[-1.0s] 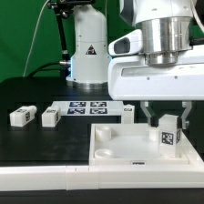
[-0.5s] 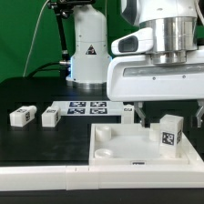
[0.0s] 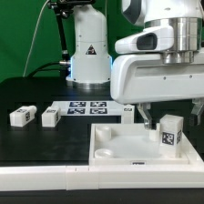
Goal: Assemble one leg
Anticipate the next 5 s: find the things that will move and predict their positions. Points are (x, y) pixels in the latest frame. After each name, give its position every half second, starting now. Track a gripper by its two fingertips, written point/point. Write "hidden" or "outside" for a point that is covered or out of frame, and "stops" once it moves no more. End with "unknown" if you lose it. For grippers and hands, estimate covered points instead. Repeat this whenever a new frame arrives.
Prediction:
white table leg with marker tags: (171, 136) (171, 136) (171, 136) (168, 136) (165, 137) (164, 137) (164, 137) (162, 137) (159, 136) (157, 132) (157, 132)
white square tabletop: (138, 147) (138, 147) (137, 146) (136, 146) (133, 146) (131, 146) (131, 146) (130, 145) (128, 143) (126, 141) (126, 141)
gripper: (155, 128)/(190, 124) (162, 128)/(183, 124) (167, 127)/(182, 125) (162, 126)/(180, 125) (155, 126)/(176, 127) (148, 127)/(188, 127) (152, 128)/(185, 125) (156, 128)/(180, 124) (158, 127)/(174, 125) (168, 125)/(168, 125) (168, 125)/(168, 125)

